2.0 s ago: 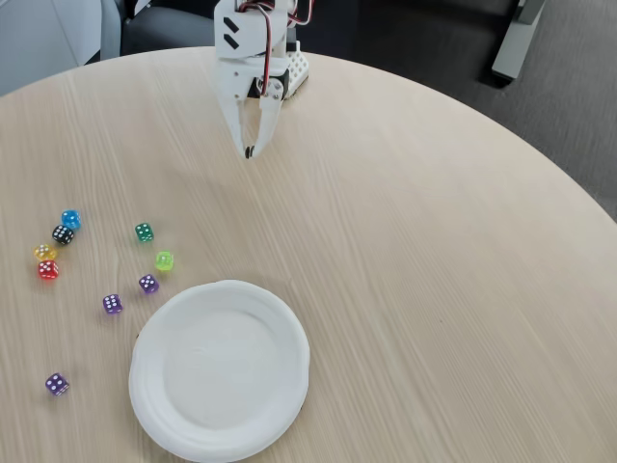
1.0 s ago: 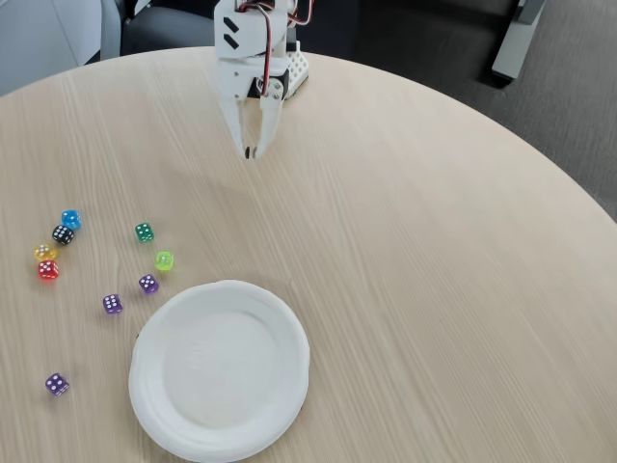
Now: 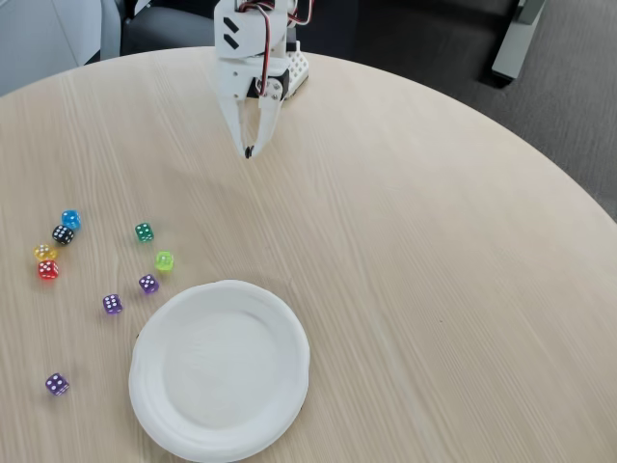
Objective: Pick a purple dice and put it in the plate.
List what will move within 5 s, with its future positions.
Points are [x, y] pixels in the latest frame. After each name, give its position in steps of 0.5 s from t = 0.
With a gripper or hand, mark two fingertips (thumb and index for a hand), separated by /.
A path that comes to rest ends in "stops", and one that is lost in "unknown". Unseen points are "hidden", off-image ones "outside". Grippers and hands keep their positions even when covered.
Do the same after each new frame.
operator's hand: outside outside [565, 460]/[527, 455] [555, 456]/[515, 443] [546, 451]/[503, 430] [550, 432]/[508, 393] [563, 404]/[523, 339] [538, 423]/[479, 367] [523, 436]/[459, 384] [536, 422]/[471, 373] [543, 407]/[478, 362]
gripper: [254, 153]/[254, 153] [252, 167]/[252, 167] [245, 226]/[245, 226] [238, 261]/[238, 261] [238, 260]/[238, 260] [244, 256]/[244, 256] [131, 255]/[129, 256] [131, 257]/[119, 257] [177, 274]/[161, 277] [152, 268]/[136, 270] [146, 266]/[128, 269]

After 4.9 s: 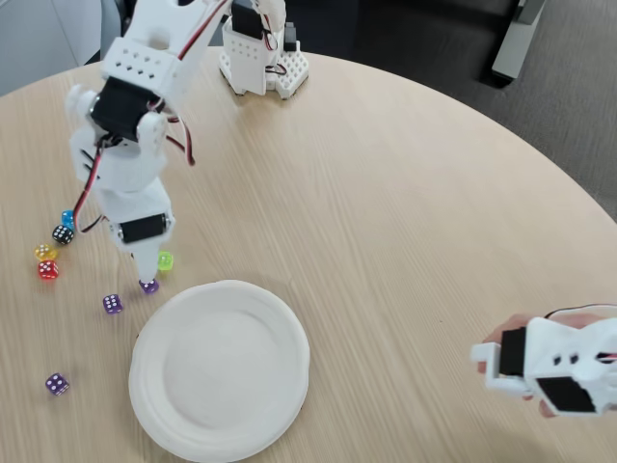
purple die: [148, 284] [147, 289] [146, 294] [146, 293] [148, 285] hidden hidden hidden [136, 232] [215, 242] [215, 254]
operator's hand: [547, 410]/[481, 365] [528, 398]/[467, 352] [519, 393]/[459, 348] [543, 417]/[479, 373] [556, 428]/[491, 380] [567, 434]/[498, 386] [563, 437]/[507, 388] [571, 448]/[527, 419] [583, 461]/[550, 457] [553, 454]/[512, 436] [533, 441]/[491, 413]
gripper: [145, 265]/[127, 268] [135, 287]/[115, 290] [127, 295]/[107, 298] [130, 294]/[110, 295] [136, 287]/[117, 289] [143, 279]/[125, 281] [148, 272]/[137, 274] [147, 272]/[141, 272] [149, 234]/[141, 233] [289, 236]/[284, 237] [214, 262]/[208, 264]

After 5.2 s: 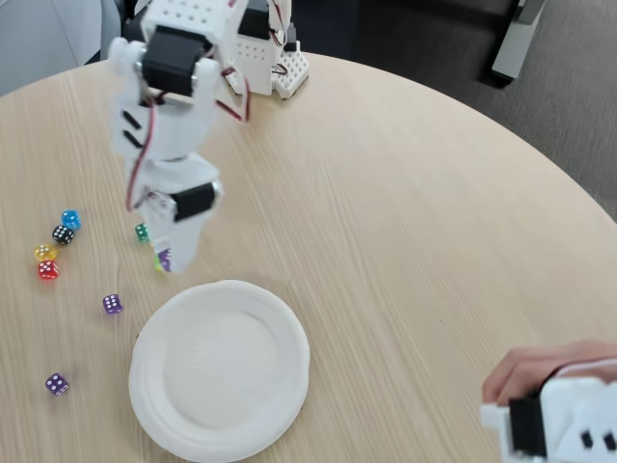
purple die: [168, 259] [173, 289] [156, 300] [168, 295] [179, 290] [183, 290] [175, 303] [169, 313] [172, 333] [177, 355] [182, 377]
operator's hand: [530, 434]/[492, 403] [516, 410]/[469, 378] [525, 415]/[481, 386] [525, 419]/[477, 391] [525, 423]/[474, 395] [524, 416]/[471, 390] [516, 386]/[463, 361] [508, 394]/[453, 372] [505, 410]/[451, 394] [503, 427]/[450, 419] [502, 445]/[449, 444]
gripper: [181, 262]/[175, 264] [179, 284]/[172, 285] [167, 298]/[160, 299] [186, 286]/[180, 288] [186, 287]/[180, 289] [188, 289]/[184, 291] [182, 301]/[177, 303] [171, 314]/[166, 316] [177, 315]/[171, 317] [221, 321]/[216, 323] [219, 322]/[210, 326]

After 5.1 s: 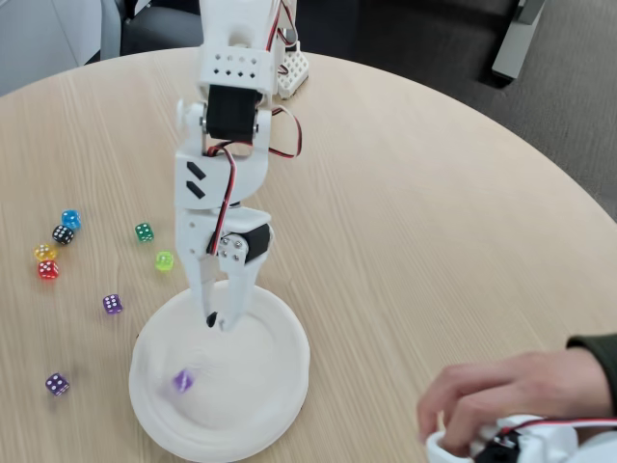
purple die: [183, 381] [172, 389] stops
operator's hand: [501, 449]/[449, 449] [569, 461]/[521, 461] outside outside outside outside outside outside outside outside outside
gripper: [220, 322]/[213, 325] [224, 268]/[224, 268] [243, 190]/[243, 190] [249, 164]/[249, 164] [250, 157]/[250, 157] [252, 150]/[252, 150] stops

